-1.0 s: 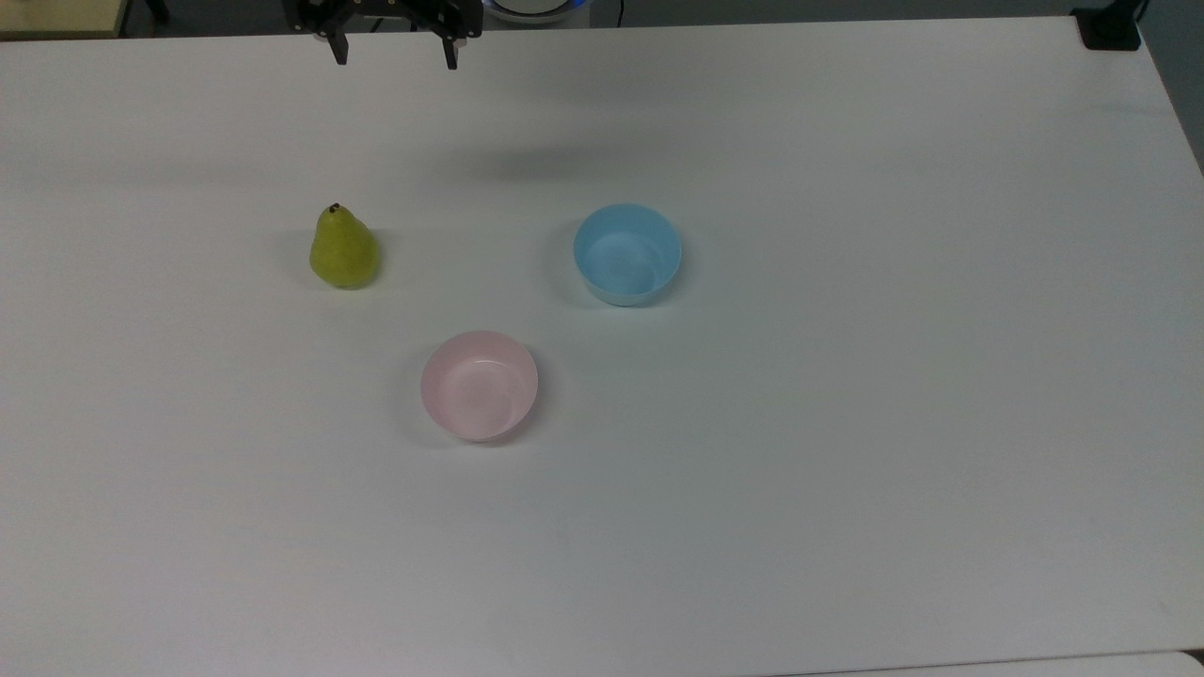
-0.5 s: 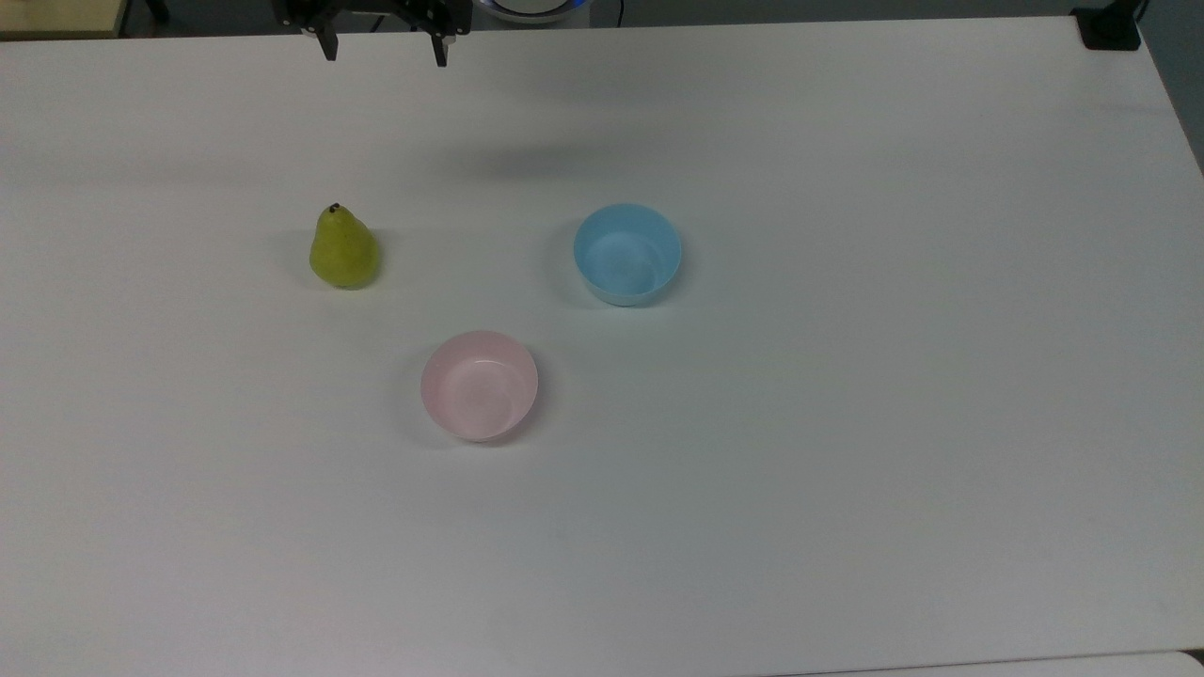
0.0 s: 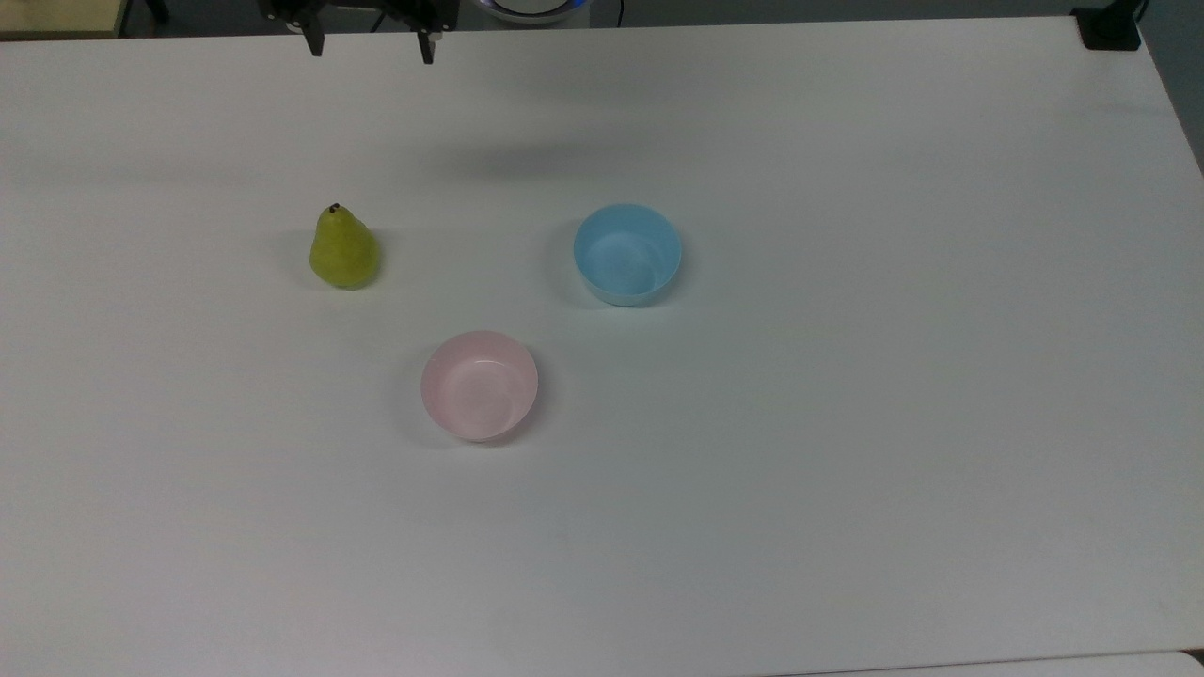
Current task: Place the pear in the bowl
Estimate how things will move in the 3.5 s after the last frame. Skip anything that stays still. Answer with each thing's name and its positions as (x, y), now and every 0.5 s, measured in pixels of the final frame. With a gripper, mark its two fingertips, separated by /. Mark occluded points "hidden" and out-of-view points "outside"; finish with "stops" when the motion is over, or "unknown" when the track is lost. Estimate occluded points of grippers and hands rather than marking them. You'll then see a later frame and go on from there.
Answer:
green pear: (344, 248) (344, 248) (344, 248) (340, 242) (342, 235) (433, 289) (461, 364) (465, 389)
gripper: (326, 52)/(426, 59) (269, 144)/(362, 161) (286, 231)/(371, 242) (318, 263)/(377, 264) (306, 240)/(371, 241) (407, 305)/(474, 308) (434, 373)/(497, 381) (414, 358)/(504, 371)

